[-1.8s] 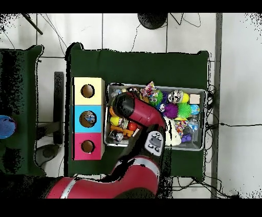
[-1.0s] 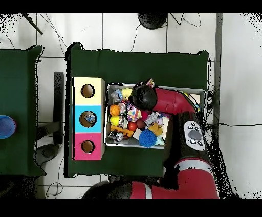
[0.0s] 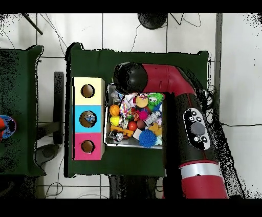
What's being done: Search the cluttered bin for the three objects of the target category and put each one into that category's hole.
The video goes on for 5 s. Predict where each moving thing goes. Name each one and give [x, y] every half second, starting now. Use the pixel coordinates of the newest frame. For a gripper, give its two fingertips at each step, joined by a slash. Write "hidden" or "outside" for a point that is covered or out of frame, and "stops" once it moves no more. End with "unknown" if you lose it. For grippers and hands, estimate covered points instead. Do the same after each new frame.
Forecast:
orange bowl: [1, 127] [0, 122] hidden hidden [0, 126] [0, 129] [0, 134] [0, 138] [1, 142] [5, 142] [9, 145]
gripper: [123, 70]/[132, 73] [120, 78]/[128, 81] [118, 83]/[125, 86] [111, 84]/[119, 86] [112, 85]/[119, 86] [116, 84]/[124, 85] [119, 84]/[126, 85] [119, 87]/[126, 89] [118, 92]/[125, 93] [120, 95]/[128, 96] [122, 98]/[129, 100]

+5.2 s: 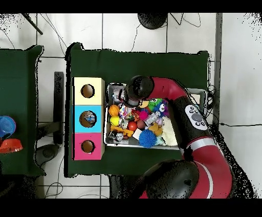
gripper: [122, 99]/[129, 101] [120, 102]/[127, 103] [118, 100]/[125, 102] [110, 95]/[117, 97] [108, 93]/[116, 96] [114, 97]/[122, 99] [121, 99]/[129, 102] [122, 99]/[129, 102] [123, 99]/[130, 103] [123, 99]/[129, 104] [121, 101]/[126, 106]

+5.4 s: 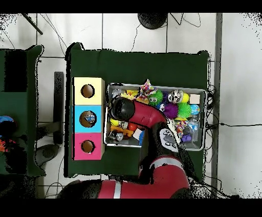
gripper: [120, 101]/[125, 106] [118, 99]/[124, 104] [118, 99]/[124, 104] [114, 96]/[120, 102] [107, 89]/[112, 96] [114, 86]/[118, 92] [121, 88]/[126, 95] [127, 90]/[131, 97] [129, 92]/[133, 99] [127, 95]/[131, 101] [122, 97]/[125, 103]

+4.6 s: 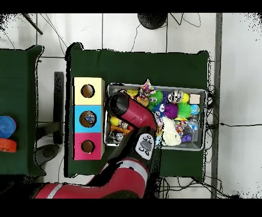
gripper: [126, 95]/[130, 102] [121, 96]/[124, 103] [118, 96]/[121, 103] [116, 95]/[120, 102] [116, 95]/[120, 101] [118, 92]/[122, 99] [121, 89]/[124, 95] [121, 89]/[125, 96] [122, 90]/[125, 96] [123, 92]/[124, 94] [123, 94]/[123, 94]

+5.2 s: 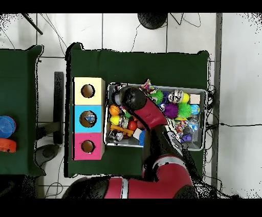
gripper: [122, 93]/[122, 93] [107, 98]/[107, 98] [113, 100]/[113, 100] [129, 100]/[129, 100] [141, 105]/[141, 105] [155, 113]/[155, 113] [171, 117]/[174, 123] [171, 117]/[176, 125] [160, 114]/[165, 122] [148, 105]/[153, 112] [133, 103]/[137, 110]

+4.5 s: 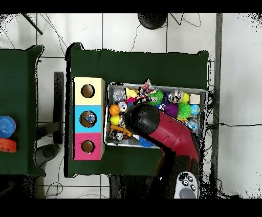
gripper: [148, 105]/[153, 112] [133, 103]/[137, 110] [121, 100]/[125, 106] [124, 96]/[128, 103] [123, 101]/[127, 107] [123, 101]/[127, 108] [122, 101]/[126, 108] [117, 100]/[122, 107] [117, 92]/[122, 99] [120, 89]/[125, 96] [125, 93]/[130, 100]

